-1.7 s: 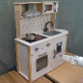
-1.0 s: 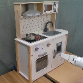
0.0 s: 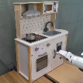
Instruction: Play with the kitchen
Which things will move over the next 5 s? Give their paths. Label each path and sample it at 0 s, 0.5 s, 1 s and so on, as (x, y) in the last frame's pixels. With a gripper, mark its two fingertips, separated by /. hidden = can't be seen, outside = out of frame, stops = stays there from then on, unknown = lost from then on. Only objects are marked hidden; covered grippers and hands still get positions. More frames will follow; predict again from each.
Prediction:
white oven door with window and gray handle: (42, 63) (42, 63) (42, 63) (42, 63) (42, 63) (42, 63) (42, 63) (42, 63) (42, 63) (42, 64) (43, 65)
white robot gripper: (56, 53)/(60, 58) (55, 53)/(58, 59) (54, 53)/(56, 60) (53, 52)/(54, 60) (51, 52)/(52, 59) (49, 51)/(50, 58) (47, 51)/(48, 58) (46, 51)/(47, 58) (46, 50)/(47, 56) (46, 53)/(47, 54) (48, 54)/(48, 55)

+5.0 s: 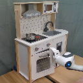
white oven door with window and gray handle: (43, 65) (44, 65) (45, 66) (46, 67) stops
white robot gripper: (48, 54)/(48, 55) (49, 55)/(50, 57) (50, 57)/(50, 58) (50, 58)/(51, 59) (51, 57)/(51, 60) (51, 55)/(51, 61) (51, 54)/(51, 62) (51, 54)/(51, 62) (51, 54)/(51, 62) (52, 54)/(51, 62) (53, 51)/(52, 58)

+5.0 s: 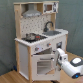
white robot gripper: (53, 51)/(52, 58) (54, 46)/(53, 54) (54, 43)/(54, 50) (54, 40)/(54, 48) (54, 38)/(55, 45) (54, 35)/(57, 42) (55, 34)/(58, 40) (55, 33)/(59, 38) (56, 34)/(61, 39) (57, 36)/(62, 40) (57, 37)/(63, 41)

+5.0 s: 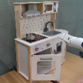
white robot gripper: (57, 37)/(63, 41) (58, 39)/(64, 43) (58, 41)/(65, 44) (58, 43)/(65, 46) (57, 44)/(64, 47) (55, 46)/(63, 49) (53, 48)/(61, 50) (52, 49)/(60, 51) (51, 51)/(59, 53) (51, 51)/(59, 53) (52, 53)/(56, 54)

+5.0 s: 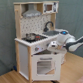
white oven door with window and gray handle: (46, 68) (46, 68) (46, 69) (47, 70) stops
white robot gripper: (52, 53)/(56, 54) (53, 56)/(55, 57) (52, 57)/(55, 58) (51, 57)/(54, 58) (50, 57)/(54, 58) (49, 56)/(55, 58) (48, 53)/(56, 56) (50, 51)/(57, 54) (51, 49)/(58, 51) (52, 46)/(59, 48) (52, 42)/(58, 45)

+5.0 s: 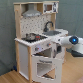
white robot gripper: (52, 42)/(58, 45) (52, 40)/(58, 42) (51, 40)/(58, 41) (51, 41)/(58, 41) (50, 42)/(58, 41) (51, 42)/(58, 42) (52, 43)/(59, 42) (53, 43)/(60, 42) (54, 44)/(60, 43) (55, 45)/(61, 44) (54, 44)/(60, 44)

